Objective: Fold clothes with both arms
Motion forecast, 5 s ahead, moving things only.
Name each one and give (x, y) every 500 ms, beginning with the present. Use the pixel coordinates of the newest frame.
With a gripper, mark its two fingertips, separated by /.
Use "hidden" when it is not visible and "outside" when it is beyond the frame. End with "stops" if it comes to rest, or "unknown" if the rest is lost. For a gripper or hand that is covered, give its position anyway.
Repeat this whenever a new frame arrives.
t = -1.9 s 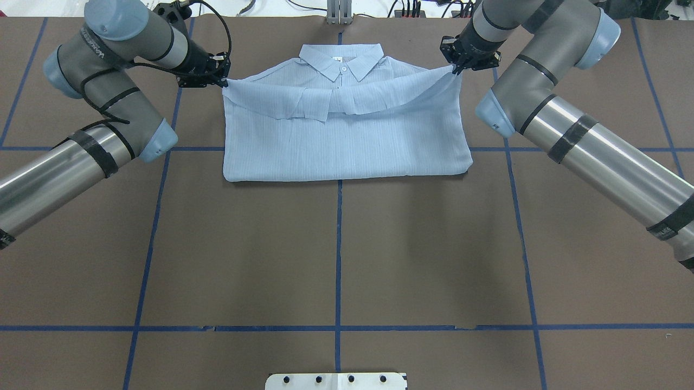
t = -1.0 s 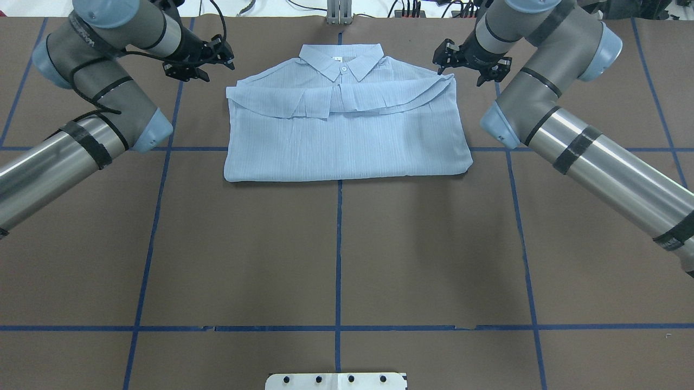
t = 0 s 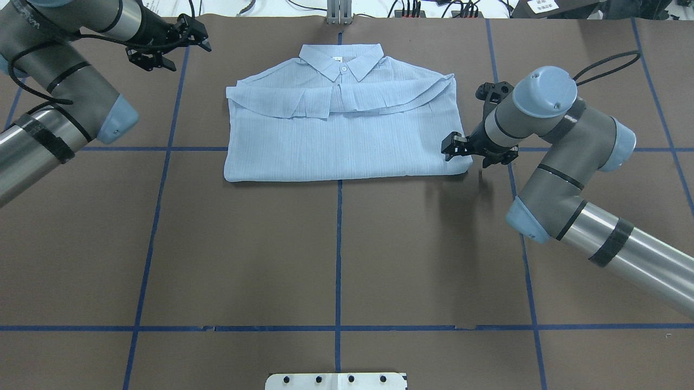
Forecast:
light blue collared shirt: (345, 120) (345, 120) (347, 122) (382, 148) (438, 209) (452, 270) stops
robot's left gripper: (176, 66)/(209, 49) (176, 67)/(208, 49) (172, 69)/(204, 52) (168, 70)/(200, 53) (166, 71)/(198, 54) (164, 77)/(197, 59) (181, 88)/(214, 72) (245, 163)/(280, 145) (292, 210)/(327, 193) (306, 224)/(339, 210) (303, 231)/(333, 218)
robot's right gripper: (448, 158)/(482, 164) (459, 168)/(473, 170) (466, 171)/(466, 171) (505, 215)/(505, 215) (542, 322)/(542, 322) outside outside (455, 305)/(501, 309) (440, 245)/(484, 254) (439, 235)/(483, 245) (440, 233)/(484, 243)

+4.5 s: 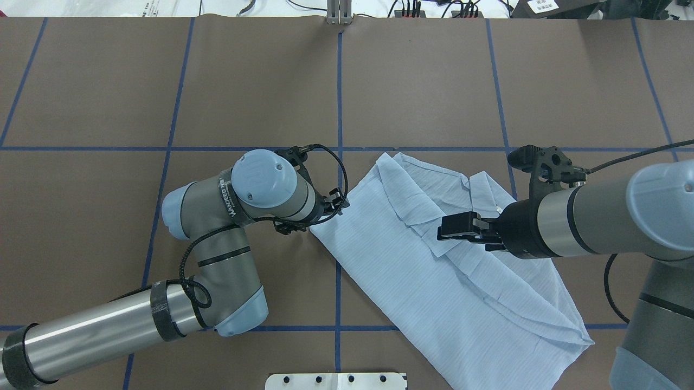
light blue collared shirt: (453, 271) (453, 271) (453, 271) (454, 270) (418, 251) (374, 220) (352, 191) stops
robot's left gripper: (305, 225)/(339, 210) (303, 231)/(333, 219) (318, 230)/(323, 228) (318, 225)/(318, 225) (291, 176)/(292, 175) (275, 113)/(275, 113) (283, 72)/(283, 72) (292, 61)/(293, 60) (268, 54)/(300, 44) (223, 81)/(258, 71) (197, 93)/(234, 86)
robot's right gripper: (439, 235)/(483, 244) (440, 233)/(484, 243) (443, 229)/(486, 240) (445, 225)/(489, 236) (447, 217)/(490, 229) (444, 213)/(487, 225) (445, 212)/(487, 223) (444, 208)/(486, 220) (421, 204)/(462, 213) (386, 216)/(429, 215) (366, 251)/(407, 241)

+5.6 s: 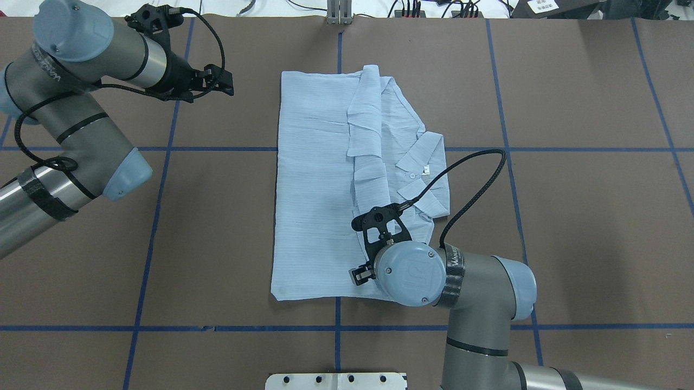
robot's left gripper: (194, 98)/(231, 91) (196, 98)/(232, 92) (200, 98)/(237, 91) (209, 93)/(246, 86) (209, 92)/(247, 85) (207, 94)/(244, 88) (205, 97)/(242, 91) (207, 97)/(243, 91) (212, 101)/(249, 94) (222, 105)/(259, 98) (227, 106)/(264, 98)
robot's right gripper: (365, 269)/(404, 254) (371, 272)/(408, 256) (386, 258)/(424, 243) (451, 257)/(490, 243) (444, 225)/(485, 210) (387, 190)/(425, 175) (380, 189)/(415, 173) (390, 195)/(425, 179) (411, 182)/(445, 165) (462, 155)/(497, 137) (449, 137)/(484, 121)

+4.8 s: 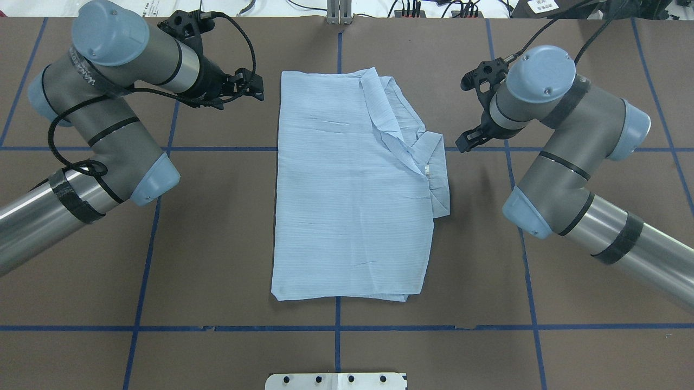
robot's left gripper: (226, 105)/(263, 97) (228, 106)/(266, 98) (232, 102)/(270, 94) (234, 99)/(272, 92) (236, 99)/(274, 91) (237, 100)/(275, 92) (243, 111)/(281, 102) (246, 181)/(283, 170) (265, 276)/(302, 263) (271, 297)/(302, 287) (273, 292)/(298, 284)
robot's right gripper: (462, 144)/(498, 127) (418, 129)/(453, 113) (394, 137)/(427, 122) (383, 151)/(415, 136) (401, 142)/(434, 128) (428, 118)/(462, 105) (431, 120)/(465, 108) (450, 149)/(487, 143) (468, 196)/(507, 196) (464, 211)/(503, 211) (463, 212)/(503, 212)

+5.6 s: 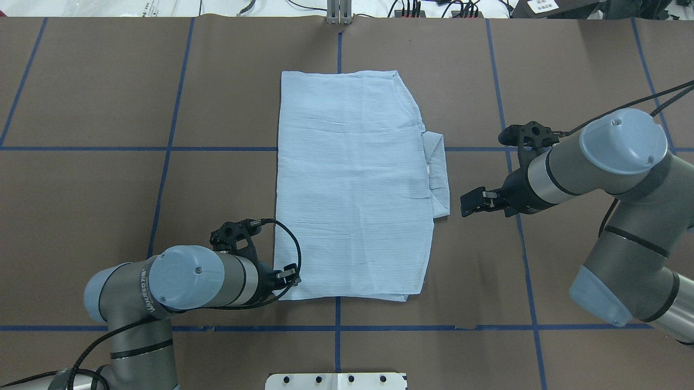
robot's left gripper: (273, 288)/(295, 281) (275, 289)/(295, 283) (287, 286)/(290, 286) (290, 284)/(291, 283) (289, 280)/(290, 280) stops
robot's right gripper: (463, 212)/(503, 213) (463, 213)/(503, 213) (460, 214)/(500, 215) (424, 231)/(465, 240) (378, 256)/(418, 275) (375, 269)/(413, 290) (380, 279)/(417, 299) (380, 282)/(418, 302) (380, 282)/(417, 301) (382, 284)/(411, 299) (381, 285)/(401, 296)

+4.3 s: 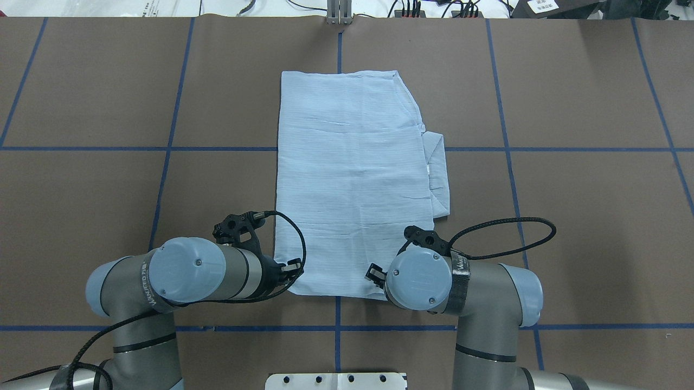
light blue collared shirt: (354, 187) (354, 187) (354, 187) (354, 187) (352, 199) (346, 234) (341, 256) (342, 243) (343, 221) (342, 209) (341, 204)
robot's left gripper: (290, 278)/(291, 278) (290, 277)/(291, 276) (289, 275)/(290, 275) (291, 274)/(291, 274) (291, 286)/(292, 286) (282, 327)/(283, 327) (274, 366)/(275, 366) (273, 315)/(274, 315) (277, 241)/(278, 241) (272, 189)/(273, 189) (279, 162)/(279, 162)
robot's right gripper: (381, 283)/(414, 300) (382, 285)/(406, 298) (385, 287)/(395, 292) (387, 286)/(388, 287) (382, 290)/(384, 290) (382, 324)/(383, 325) (380, 352)/(382, 353) (379, 298)/(381, 299) (378, 237)/(380, 237) (373, 185)/(374, 186) (374, 154)/(375, 154)

